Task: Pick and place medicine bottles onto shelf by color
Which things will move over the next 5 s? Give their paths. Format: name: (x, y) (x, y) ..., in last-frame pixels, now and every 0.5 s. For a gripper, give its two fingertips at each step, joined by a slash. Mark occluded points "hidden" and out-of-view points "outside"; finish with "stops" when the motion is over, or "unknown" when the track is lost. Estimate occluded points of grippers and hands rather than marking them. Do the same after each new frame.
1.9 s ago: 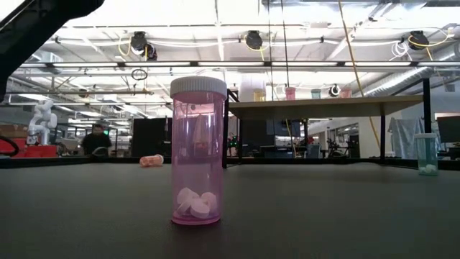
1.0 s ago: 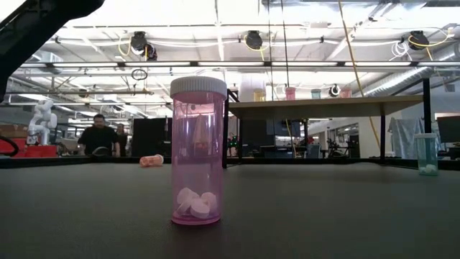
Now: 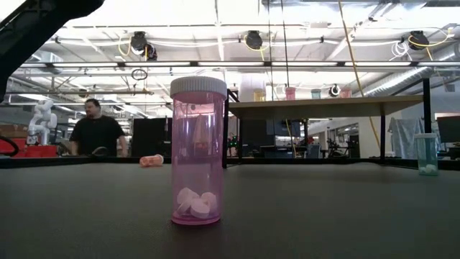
blue medicine bottle: hidden hidden (304, 43) (312, 79) (316, 94) stops
robot's left gripper: outside outside (251, 1)/outside (224, 53)/(234, 48) (224, 60)/(231, 57) (226, 59)/(232, 56) (222, 61)/(229, 57) (189, 60)/(202, 56) (182, 93)/(198, 91) (146, 147)/(163, 149) (142, 164)/(156, 166)
robot's right gripper: outside outside (301, 31)/(304, 34) (308, 78)/(312, 80) (312, 85)/(316, 87) (312, 86)/(316, 88) (312, 83)/(319, 86) (323, 45)/(329, 54) outside outside/(335, 13) (329, 1)/(329, 17)

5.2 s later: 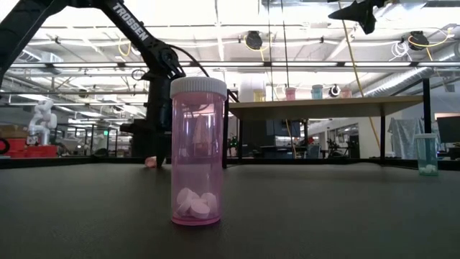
orange medicine bottle: (155, 161) (165, 127) (203, 49) (252, 9) (274, 15) (275, 21) (275, 24) (275, 30) (306, 44) (344, 86) (347, 90)
robot's left gripper: (145, 164)/(155, 166) (155, 140)/(163, 139) (205, 57)/(210, 52) (255, 8)/(259, 2) (280, 24)/(284, 18) (279, 29)/(283, 24) (279, 30)/(283, 25) (275, 36)/(281, 29) (269, 45)/(283, 26) stops
robot's right gripper: (328, 1)/(329, 16) outside/(321, 4) outside outside (275, 1)/(269, 20) (275, 3)/(271, 16) (275, 8)/(272, 16) (278, 15)/(276, 23) (308, 29)/(307, 35) (337, 77)/(339, 78) (341, 82)/(344, 83)

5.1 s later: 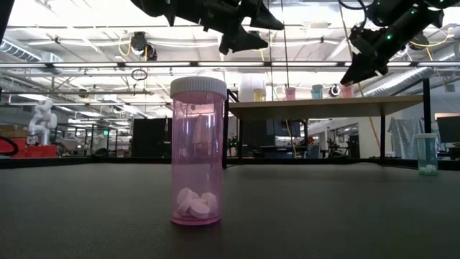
robot's left gripper: (269, 45)/(283, 29) (266, 47)/(281, 32) (267, 48)/(281, 32) (232, 37)/(247, 18) outside outside (323, 32)/outside outside (328, 11)/outside (301, 8)/outside (283, 34)/(304, 8)
robot's right gripper: (341, 81)/(344, 83) (343, 82)/(346, 85) (342, 77)/(347, 81) (349, 29)/(353, 38) outside outside outside outside/(422, 16) outside outside outside

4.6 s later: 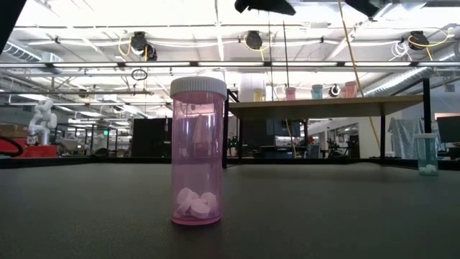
yellow medicine bottle: hidden hidden hidden hidden hidden hidden (387, 106) (348, 87) (329, 40) (328, 35) hidden
robot's left gripper: (294, 13)/outside (282, 41)/(302, 18) (313, 48)/(337, 12) (309, 56)/(336, 18) (309, 57)/(336, 18) (338, 11)/outside (323, 46)/(353, 15) (317, 61)/(348, 33) (319, 59)/(344, 34) (326, 42)/(334, 32) (326, 18)/(333, 7)
robot's right gripper: outside outside outside outside outside outside (372, 86)/(368, 95) (354, 64)/(350, 77) (336, 15)/(332, 31) (336, 14)/(332, 30) outside/(331, 3)

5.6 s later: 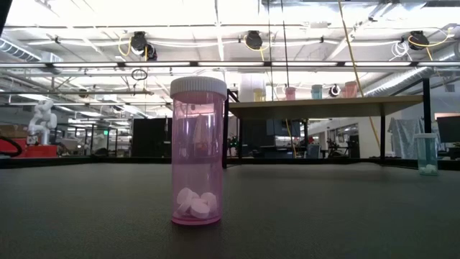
yellow medicine bottle: hidden hidden hidden hidden hidden hidden hidden (247, 79) (257, 90) stops
robot's left gripper: outside outside outside outside outside outside (272, 19)/(279, 14) (251, 70)/(257, 67) (258, 81)/(263, 78) (257, 85)/(262, 81) (257, 85)/(262, 81)
robot's right gripper: outside outside outside outside outside outside/(298, 0) (328, 20)/(330, 33) (329, 37)/(336, 44) (324, 43)/(332, 50) (321, 39)/(329, 45) (320, 36)/(327, 43)

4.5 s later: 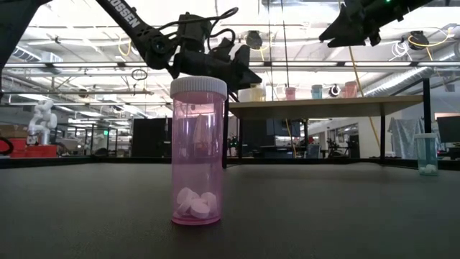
robot's left gripper: (257, 85)/(262, 81) (257, 85)/(262, 81) (257, 87)/(262, 83) (254, 88)/(266, 77) (235, 39)/(246, 18) outside outside (167, 8)/outside outside (237, 17)/outside (219, 93)/(162, 66)
robot's right gripper: (321, 39)/(329, 45) (320, 36)/(327, 43) (319, 35)/(327, 43) (319, 33)/(325, 42) (319, 22)/(322, 36) (329, 13)/(326, 33) outside/(320, 16) outside/(313, 8) outside outside outside

